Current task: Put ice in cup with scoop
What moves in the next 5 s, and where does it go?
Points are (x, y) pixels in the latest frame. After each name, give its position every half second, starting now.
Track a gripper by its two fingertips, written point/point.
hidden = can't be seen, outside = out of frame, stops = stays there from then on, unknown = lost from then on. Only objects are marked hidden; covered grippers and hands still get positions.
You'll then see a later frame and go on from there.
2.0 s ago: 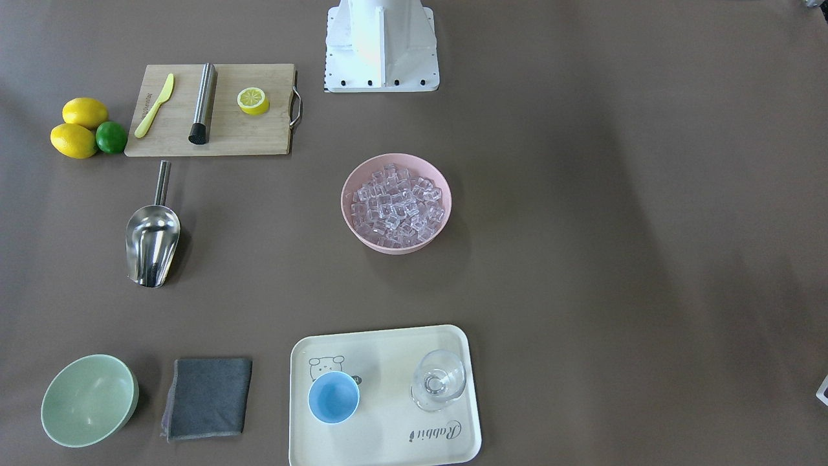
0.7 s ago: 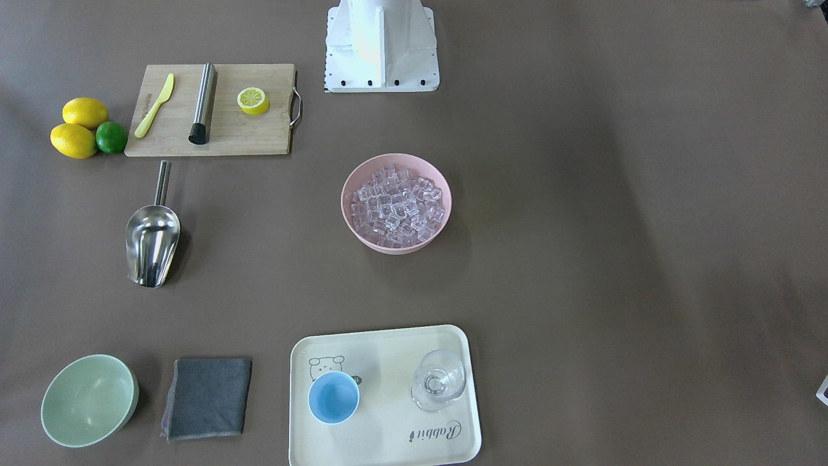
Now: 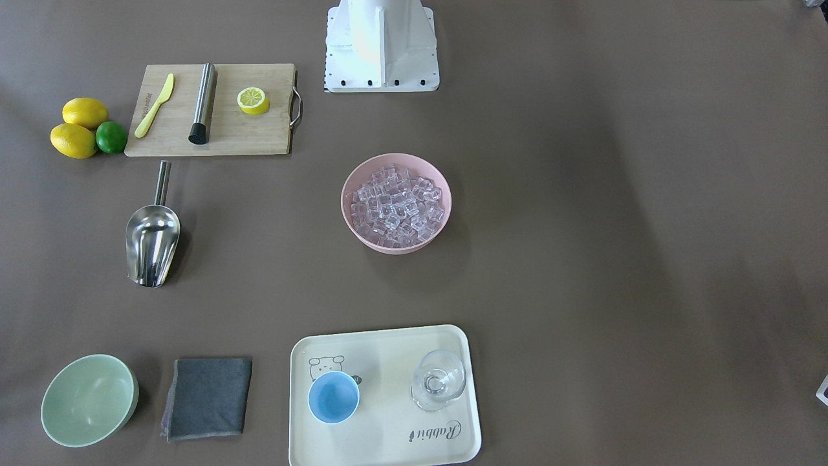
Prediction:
metal scoop: (153, 236) (153, 236) (153, 236) (153, 236) (153, 236) (153, 236) (152, 231) (151, 227) (152, 219) (158, 205) (172, 188)
left gripper: outside (98, 188)/(41, 188) (164, 180)/(110, 188) (176, 181)/(128, 192) (181, 184)/(136, 196) (185, 186)/(142, 197) (177, 182)/(145, 189) (169, 178)/(147, 181) (158, 170)/(144, 172) (144, 155)/(130, 159) (143, 145)/(132, 150)
right gripper: outside outside outside outside (747, 216)/(807, 234) (689, 216)/(746, 241) (616, 209)/(662, 240) (544, 202)/(577, 240) (486, 196)/(509, 239) (461, 194)/(475, 236) (452, 194)/(461, 237)

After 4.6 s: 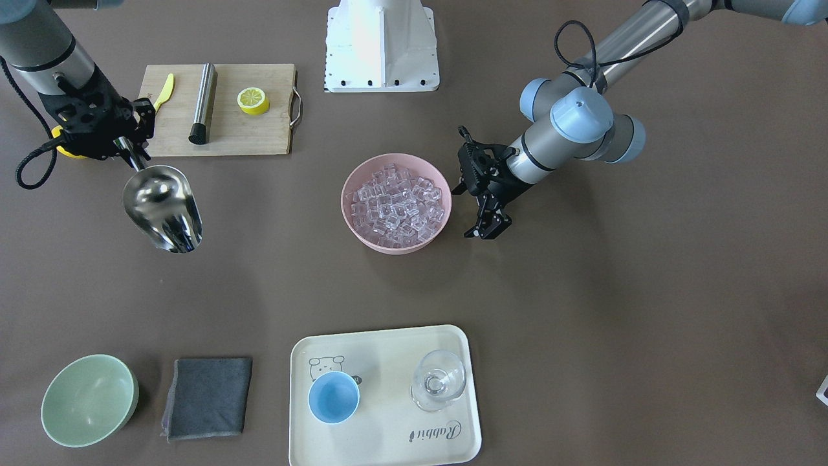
metal scoop: (159, 201) (176, 184) (193, 167) (211, 152) (240, 158) (269, 164) (295, 170) (311, 182) (324, 186) (334, 191) (352, 199)
left gripper: (140, 151)/(127, 155) (144, 143)/(133, 148) (149, 134)/(140, 140) (155, 126)/(149, 134) (187, 133)/(181, 142) (218, 139)/(212, 149) (247, 147)/(241, 158) (264, 160)/(259, 170) (277, 163)/(272, 173) (288, 168)/(283, 178) (308, 177)/(303, 187)
right gripper: (454, 193)/(466, 236) (451, 194)/(460, 237) (449, 196)/(453, 238) (446, 197)/(447, 240) (443, 198)/(445, 240) stops

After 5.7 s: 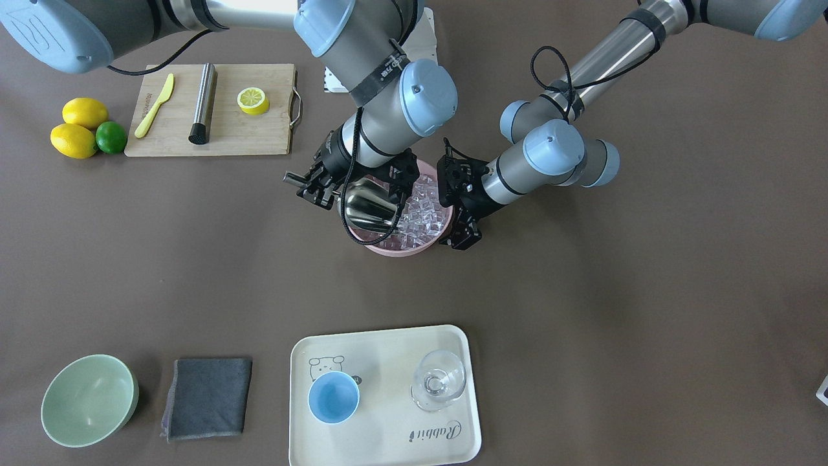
metal scoop: (365, 205) (374, 206) (382, 208) (386, 209) (387, 210) (388, 211) (380, 208) (367, 204) (343, 222) (310, 256) (286, 301)
pink bowl of ice: (400, 206) (401, 212) (402, 218) (402, 221) stops
clear ice cubes: (406, 216) (412, 218) (417, 221) (419, 222) (418, 223) (418, 224) (408, 221) (395, 217) (364, 233) (322, 265) (294, 308)
left gripper: (321, 183)/(316, 193) (331, 186)/(326, 196) (342, 189)/(336, 198) (345, 190)/(340, 199) (345, 190)/(340, 199) (345, 189)/(340, 199) (335, 186)/(329, 196) (319, 181)/(314, 191) (297, 193)/(291, 203) (270, 217)/(261, 226) (255, 254)/(245, 261)
right gripper: (441, 199)/(441, 242) (442, 200)/(443, 242) (442, 200)/(446, 242) (442, 201)/(447, 242) (442, 201)/(447, 243) (442, 201)/(447, 243) (447, 202)/(451, 246) (453, 204)/(456, 249) (501, 207)/(513, 253) (580, 210)/(607, 258) (641, 215)/(680, 259)

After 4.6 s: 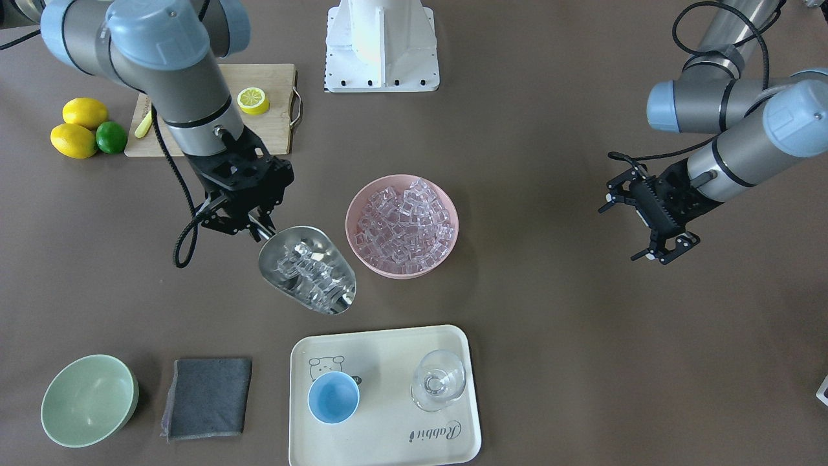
metal scoop: (301, 265) (280, 313) (280, 333) (289, 340) (299, 347) (306, 342) (310, 339) (301, 346) (292, 353) (265, 349) (190, 315)
clear ice cubes: (310, 273) (288, 321) (287, 340) (296, 345) (304, 350) (313, 352) (322, 356) (328, 374) (334, 392) (339, 405) (339, 405)
left gripper: (263, 224)/(254, 232) (252, 265)/(242, 272) (256, 283)/(245, 289) (267, 289)/(255, 295) (278, 295)/(265, 302) (288, 294)/(275, 300) (293, 294)/(280, 301) (281, 303)/(268, 311) (269, 312)/(257, 320) (244, 307)/(232, 315) (182, 264)/(168, 269)
right gripper: (600, 211)/(631, 259) (655, 217)/(697, 259) outside outside outside outside outside outside outside outside outside

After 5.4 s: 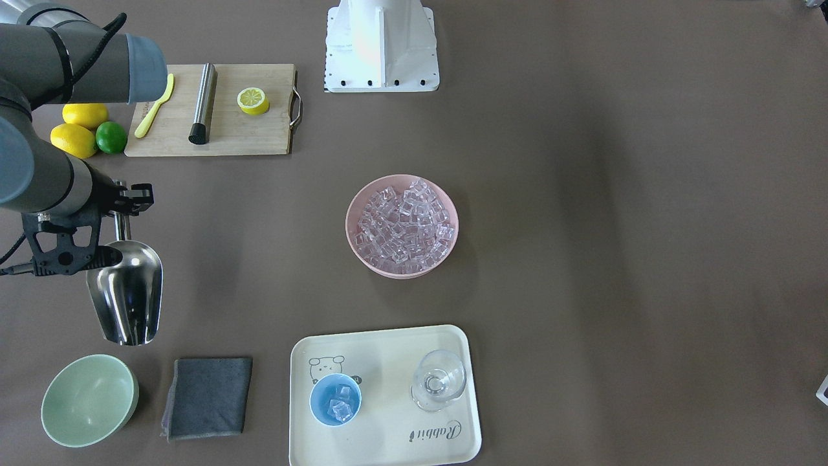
metal scoop: (126, 285) (136, 260) (151, 249) (166, 239) (171, 234) stops
left gripper: (129, 228)/(114, 229) (145, 211)/(131, 212) (160, 202)/(145, 204) (175, 194)/(159, 196) (184, 189)/(163, 200) (190, 188)/(157, 212) (189, 188)/(145, 223) (157, 200)/(100, 229) outside outside outside

